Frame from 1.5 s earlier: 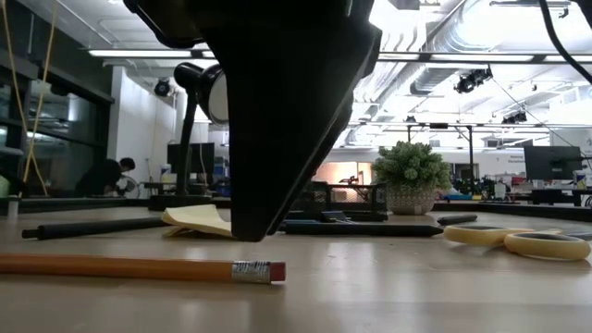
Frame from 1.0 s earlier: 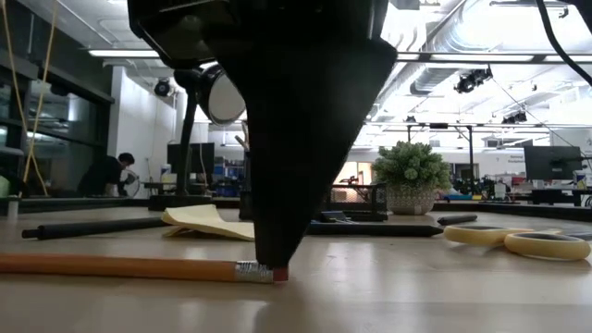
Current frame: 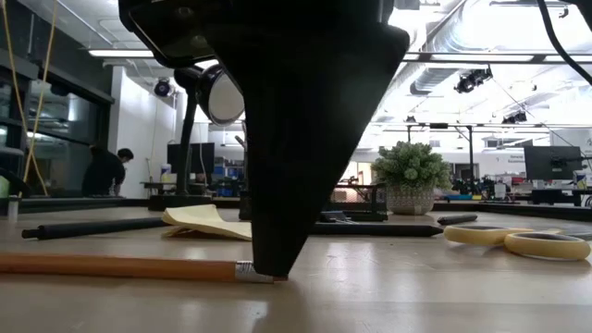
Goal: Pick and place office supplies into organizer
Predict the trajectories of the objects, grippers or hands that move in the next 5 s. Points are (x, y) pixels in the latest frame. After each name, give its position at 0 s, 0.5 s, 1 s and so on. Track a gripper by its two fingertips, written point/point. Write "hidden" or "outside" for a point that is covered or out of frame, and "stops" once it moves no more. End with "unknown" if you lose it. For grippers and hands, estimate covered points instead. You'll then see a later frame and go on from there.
orange pencil with eraser: (142, 267) (142, 267) (142, 267) (141, 248) (139, 228) (148, 226) (160, 230) (171, 233) (163, 250) stops
robot's right gripper: (276, 272)/(284, 262) (279, 283)/(287, 271) (279, 286)/(284, 279) (284, 285)/(284, 285) (288, 223)/(288, 223) (278, 167)/(278, 167) (279, 96)/(279, 96) outside (345, 89)/(344, 90) (372, 206)/(345, 203) (330, 210)/(313, 209)

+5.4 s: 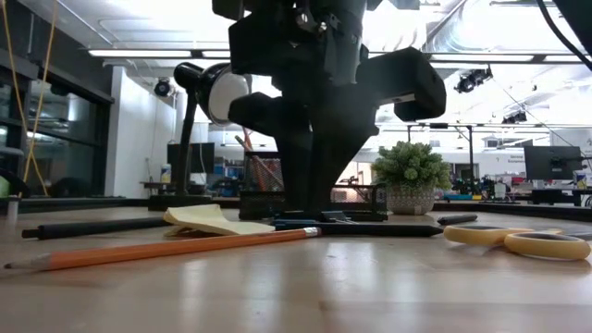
orange pencil with eraser: (163, 250) (168, 234) (175, 246) (178, 251) (178, 251) (178, 250) (179, 248) (179, 247) (200, 175) (262, 120) (313, 125)
robot's right gripper: (313, 208)/(296, 206) (330, 233)/(313, 230) (328, 238)/(313, 235) (332, 238)/(323, 237) (344, 239)/(327, 237) (349, 239)/(334, 237) (349, 239)/(335, 237) (344, 238)/(343, 238) (340, 190)/(340, 190) (345, 119)/(345, 119) (370, 108)/(370, 108)

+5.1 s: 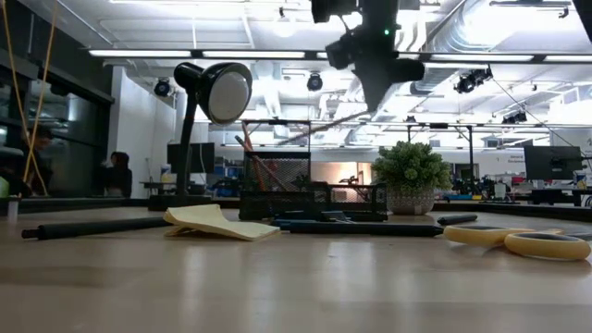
orange pencil with eraser: (323, 129) (319, 137) (312, 149) (300, 144) (293, 162) (292, 166) stops
robot's left gripper: outside outside outside outside outside outside (38, 0)/(38, 0) (57, 10)/(57, 10) (133, 45)/(133, 45) (178, 36)/(178, 36) (198, 41)/(198, 41)
robot's right gripper: (374, 110)/(374, 110) (372, 107)/(372, 107) (362, 109)/(362, 109) (346, 108)/(345, 107) (331, 106)/(326, 99) (332, 82)/(329, 82) (446, 118)/(446, 117) (502, 172)/(507, 167) (460, 198)/(473, 198) (467, 214)/(486, 214) (454, 221)/(473, 222)

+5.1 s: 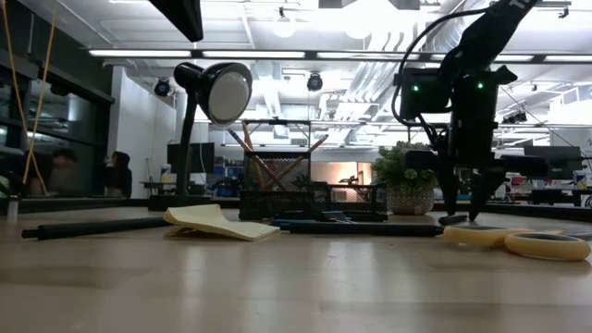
black marker: (453, 219) (467, 217) (483, 215) (457, 194) (390, 141) (322, 88) (284, 112) (271, 132) (263, 151) (260, 162) (260, 162)
robot's left gripper: (198, 41)/(198, 41) (205, 38)/(205, 38) (206, 37)/(205, 37) (209, 37)/(209, 37) (200, 46)/(200, 46) (194, 19)/(194, 19) (190, 7)/(190, 7) (189, 7)/(189, 7) (189, 7)/(189, 7) (190, 7)/(190, 7) (196, 3)/(196, 4)
robot's right gripper: (457, 222)/(476, 223) (463, 222)/(481, 223) (467, 221)/(472, 221) (457, 215)/(462, 216) (386, 154)/(389, 155) (307, 53)/(309, 55) (271, 99)/(274, 100) (264, 118)/(269, 119) (258, 117)/(263, 118) (267, 79)/(271, 82) (317, 92)/(317, 97)

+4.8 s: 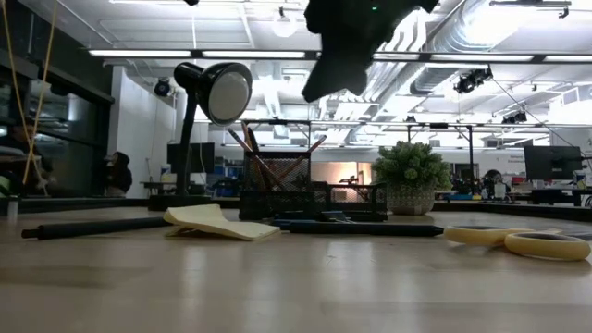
robot's left gripper: (195, 4)/(195, 4) (191, 10)/(191, 10) (145, 40)/(145, 40) (125, 23)/(125, 23) (127, 22)/(127, 22) (130, 22)/(130, 22) stops
robot's right gripper: (302, 96)/(304, 100) (321, 109)/(320, 115) (323, 193)/(322, 195) (314, 210)/(313, 209) (317, 228)/(317, 227) (313, 225)/(313, 225) (318, 226)/(317, 226) (322, 225)/(320, 227) (323, 225)/(319, 227) (319, 239)/(316, 239) (317, 246)/(316, 245)

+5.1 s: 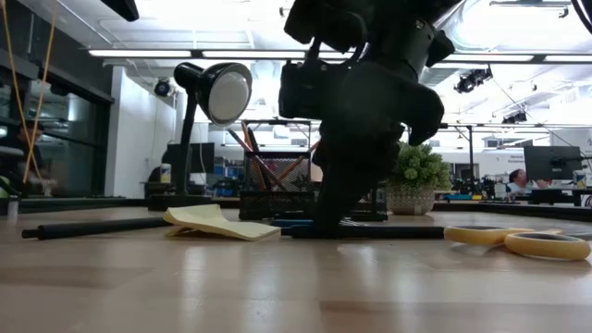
robot's right gripper: (317, 246)/(317, 245) (315, 237)/(315, 237) (286, 173)/(286, 173) (321, 218)/(319, 218) (305, 218)/(303, 218) (311, 236)/(309, 236) (350, 208)/(341, 210) (352, 216)/(335, 215) (365, 235)/(340, 233) (375, 266)/(347, 262) (370, 280)/(359, 278)

